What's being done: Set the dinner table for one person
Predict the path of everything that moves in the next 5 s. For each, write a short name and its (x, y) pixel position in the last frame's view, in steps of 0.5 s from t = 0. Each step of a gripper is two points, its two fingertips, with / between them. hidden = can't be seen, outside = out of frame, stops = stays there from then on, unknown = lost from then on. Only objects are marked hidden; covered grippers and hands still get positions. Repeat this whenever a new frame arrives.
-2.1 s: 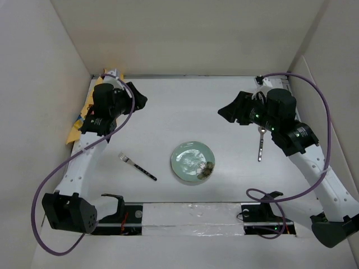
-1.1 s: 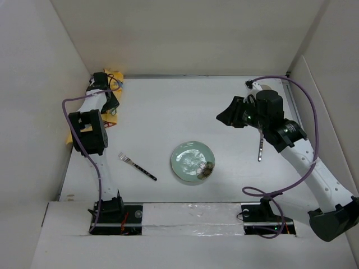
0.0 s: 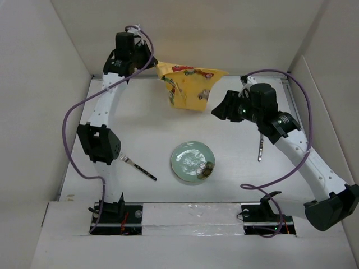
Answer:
yellow car-print placemat: (189, 85) (165, 103) (160, 109) (160, 109) (160, 109) (160, 109) (161, 109) (165, 110) (171, 112) (175, 113) (183, 109)
robot's left gripper: (156, 62)/(157, 61) (150, 86)/(152, 86) (133, 106)/(145, 104) (122, 129)/(128, 126) (127, 137)/(134, 133) (128, 133)/(133, 130) (131, 130)/(132, 130) (126, 114)/(129, 113) (132, 136)/(140, 133) (130, 130)/(136, 129) (133, 126)/(134, 126)
robot's right gripper: (212, 111)/(220, 112) (215, 115)/(215, 115) (201, 116)/(205, 117) (185, 105)/(191, 107) (184, 113)/(190, 115) (188, 114)/(192, 115) (191, 116)/(191, 116) (202, 87)/(202, 87) (208, 100)/(208, 100) (212, 105)/(212, 105) (221, 100)/(221, 100)

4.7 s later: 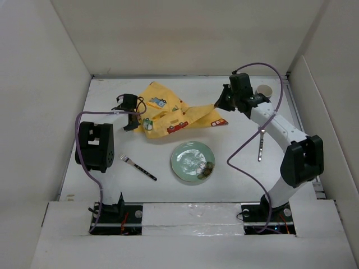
yellow car-print placemat: (175, 113) (192, 106) (180, 73) (177, 79) (179, 106) (182, 113) (183, 117) stops
green flower plate: (193, 161) (193, 161) (193, 161) (193, 161) (193, 161) (193, 161) (193, 161) (193, 161) (192, 160) (187, 137) (182, 116)
robot's left gripper: (132, 129)/(133, 128) (128, 86)/(130, 86) (122, 36)/(123, 35) (116, 73)/(118, 72) (132, 133)/(133, 133) (129, 140)/(130, 139) (126, 144)/(129, 142) (129, 121)/(130, 121) (132, 119)/(136, 117) (133, 118)/(138, 116) (137, 118)/(141, 116)
robot's right gripper: (216, 105)/(216, 105) (237, 79)/(237, 79) (240, 31)/(240, 31) (239, 71)/(239, 71) (232, 119)/(232, 119) (238, 133)/(238, 133) (241, 138)/(243, 140) (224, 145)/(225, 145) (210, 160)/(211, 161) (206, 141)/(206, 141) (194, 110)/(194, 110)

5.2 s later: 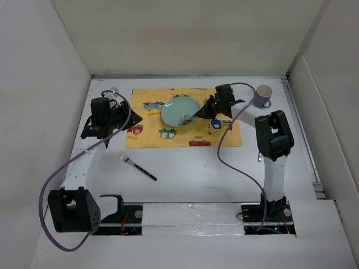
purple-grey mug: (263, 96) (263, 96) (263, 96) (263, 96) (254, 90) (236, 85) (225, 92) stops
metal spoon: (261, 141) (261, 141) (261, 141) (261, 141) (261, 141) (261, 141) (261, 141) (261, 141) (261, 141) (260, 133) (249, 115)
robot's right gripper: (195, 115)/(195, 115) (193, 120)/(199, 125) (248, 87)/(248, 87) (268, 90)/(274, 96) (273, 98)/(273, 98) (240, 78)/(240, 78) (233, 92)/(233, 92) (244, 88)/(244, 89) (258, 141)/(263, 146) (260, 145)/(261, 145) (245, 113)/(245, 113)

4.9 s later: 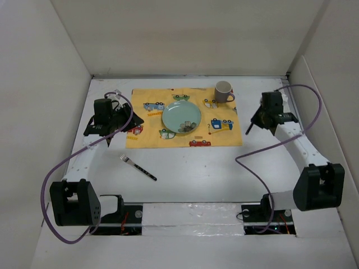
metal spoon: (257, 117) (211, 106) (211, 116) stops
black-handled fork: (137, 166) (137, 166) (137, 166) (137, 166) (137, 166) (139, 165) (144, 153) (148, 130) (150, 121) stops
robot's left gripper: (138, 122)/(143, 120) (136, 124)/(140, 121) (132, 124)/(137, 122) (133, 121)/(136, 119) (127, 100)/(131, 98) (126, 92)/(131, 90) (126, 104)/(131, 101) (129, 127)/(133, 124) (129, 128)/(134, 125) (127, 124)/(136, 118) (115, 79)/(126, 73)
robot's right gripper: (253, 121)/(253, 121) (211, 112)/(211, 112) (211, 122)/(212, 122) (207, 117)/(207, 117) (149, 170)/(157, 164) (144, 168)/(144, 168) (148, 138)/(148, 138) (151, 123)/(151, 123) (149, 125)/(152, 126) (145, 102)/(162, 106) (263, 77)/(278, 89)

